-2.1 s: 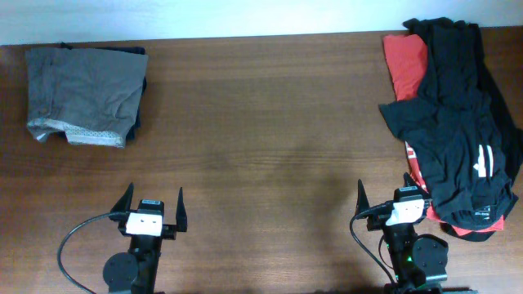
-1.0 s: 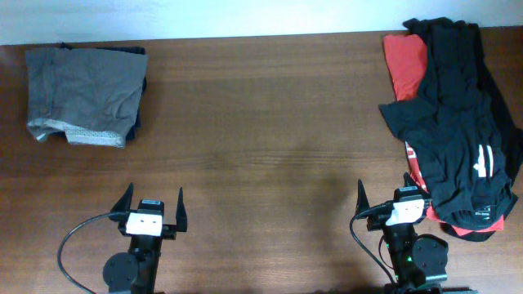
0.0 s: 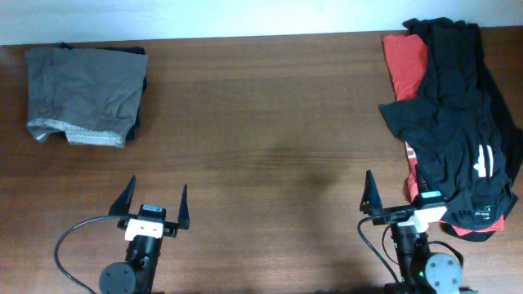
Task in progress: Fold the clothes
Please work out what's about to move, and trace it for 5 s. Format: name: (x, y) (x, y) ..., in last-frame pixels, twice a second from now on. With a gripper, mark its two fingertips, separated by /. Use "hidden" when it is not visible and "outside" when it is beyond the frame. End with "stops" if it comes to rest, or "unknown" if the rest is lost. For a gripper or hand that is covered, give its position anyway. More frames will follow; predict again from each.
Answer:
dark Nike T-shirt: (454, 135) (454, 135) (454, 135) (454, 135) (454, 135) (454, 135) (454, 135) (441, 121) (427, 108) (394, 101) (339, 131)
robot's left gripper: (134, 177)/(182, 184) (115, 167)/(171, 175) (131, 109)/(177, 120) (165, 120)/(199, 123) (178, 123)/(207, 125) (188, 120)/(217, 125) (195, 115)/(225, 121) (196, 111)/(223, 116) (190, 72)/(215, 79) (119, 63)/(149, 64) (94, 73)/(124, 71)
robot's right gripper: (372, 170)/(419, 164) (396, 165)/(455, 157) (377, 100)/(430, 90) (339, 104)/(377, 94) (383, 107)/(415, 114) (384, 120)/(413, 126) (399, 120)/(401, 121) (401, 113)/(401, 113) (362, 75)/(362, 75) (236, 110)/(236, 110) (187, 163)/(187, 162)

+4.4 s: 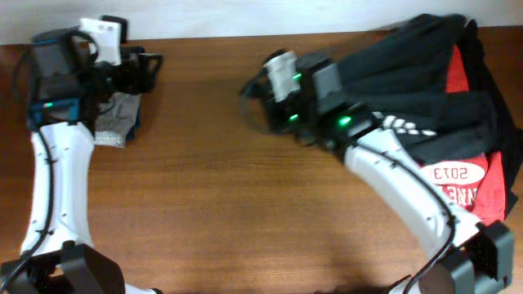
dark Nike T-shirt: (404, 95) (350, 125) (296, 155) (270, 169) (268, 170) (268, 170) (268, 170) (268, 170) (268, 170) (264, 168) (262, 169)
robot's left gripper: (129, 57)/(158, 60) (97, 72)/(127, 70) (86, 75)/(118, 72) (85, 75)/(117, 72) (92, 73)/(124, 71) (190, 63)/(218, 73) (255, 79)/(279, 94) (252, 80)/(276, 95) (253, 70)/(278, 88) (254, 61)/(280, 79) (237, 49)/(264, 65)
robot's right gripper: (259, 98)/(259, 98) (192, 157)/(192, 157) (149, 219)/(149, 219) (144, 245)/(155, 215) (231, 133)/(258, 115) (366, 102)/(400, 109) (379, 139)/(409, 150) (383, 153)/(400, 163) (387, 162)/(390, 163) (381, 152)/(381, 152) (380, 130)/(380, 130)

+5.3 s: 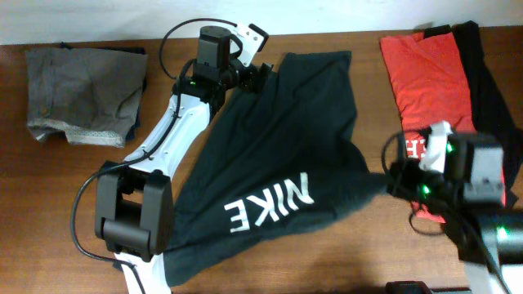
dark Nike T-shirt: (263, 171) (271, 175) (272, 175) (272, 175) (271, 175) (259, 180) (247, 186) stops
robot's left gripper: (243, 48)/(270, 65) (275, 50)/(299, 70) (311, 39)/(333, 61) (325, 82)/(344, 104) (279, 89)/(297, 112) (246, 117)/(266, 136) (181, 145)/(207, 150) (191, 135)/(219, 141) (225, 53)/(258, 64) (243, 52)/(273, 65) (248, 67)/(276, 80)
robot's right gripper: (394, 168)/(394, 168) (412, 184)/(412, 184) (411, 179)/(411, 179) (408, 178)/(409, 178) (408, 177)/(409, 177) (408, 175)/(409, 175) (409, 164)/(409, 164) (401, 158)/(401, 159) (400, 154)/(400, 154) stops

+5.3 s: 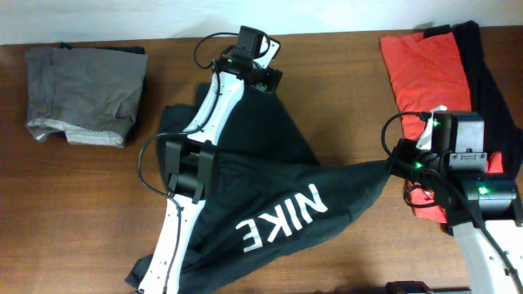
dark Nike T-shirt: (245, 186) (245, 186) (253, 171) (274, 130) (279, 105) (257, 120) (244, 118) (263, 62) (286, 12) (281, 63) (277, 86)
robot's left gripper: (251, 67)/(277, 79) (264, 72)/(264, 72) (240, 53)/(240, 53) outside outside outside outside outside outside (135, 27)/(135, 27) (140, 67)/(140, 67)
robot's right gripper: (397, 152)/(398, 152) (397, 150)/(398, 150) (399, 134)/(399, 134) (418, 77)/(418, 77) (476, 30)/(476, 29) outside outside outside outside (410, 26)/(410, 26) (403, 64)/(403, 64)

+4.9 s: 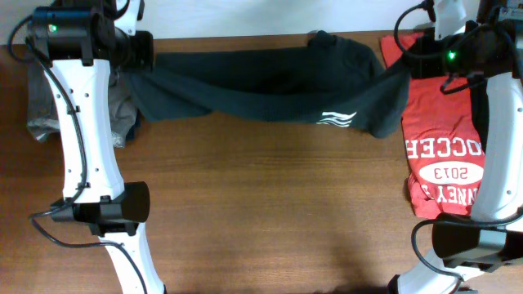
dark Nike T-shirt: (278, 84) (274, 91) (274, 105) (274, 118) (278, 121) (279, 127) (281, 123) (281, 123) (280, 121) stops
robot's left gripper: (139, 62)/(139, 62) (146, 92)/(146, 92) (147, 135)/(147, 135) (157, 170)/(157, 170) (154, 172)/(154, 172) (156, 174)/(156, 174) (150, 143)/(150, 143) (151, 139)/(151, 139) (148, 156)/(148, 156) (142, 173)/(142, 173) (138, 162)/(138, 162)
robot's right gripper: (404, 58)/(404, 58) (410, 96)/(410, 96) (412, 152)/(413, 152) (408, 185)/(408, 185) (434, 195)/(435, 195) (434, 179)/(434, 179) (412, 145)/(413, 145) (400, 132)/(400, 132) (402, 140)/(402, 140) (422, 164)/(422, 164) (440, 143)/(440, 143)

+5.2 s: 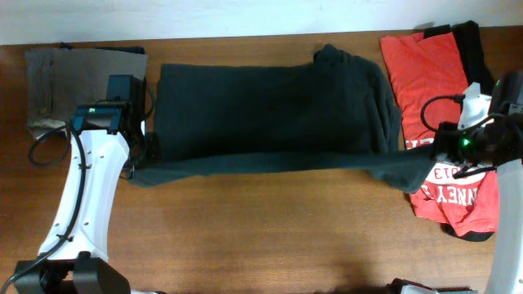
dark Nike T-shirt: (279, 117) (278, 125) (277, 133) stops
robot's left gripper: (137, 165)/(137, 165) (128, 186)/(128, 186) (127, 184)/(127, 184) (121, 168)/(121, 168) (140, 134)/(140, 134) (149, 132)/(149, 132) (146, 136)/(156, 134) (119, 117)/(159, 112) (126, 55)/(167, 57) (141, 67)/(177, 70) (150, 77)/(182, 80)
robot's right gripper: (437, 148)/(437, 148) (447, 183)/(447, 183) (445, 172)/(445, 173) (433, 148)/(433, 148) (427, 138)/(428, 138) (415, 133)/(415, 133) (399, 124)/(410, 127) (397, 107)/(430, 114) (387, 71)/(424, 69) (380, 77)/(416, 75) (380, 77)/(416, 75)

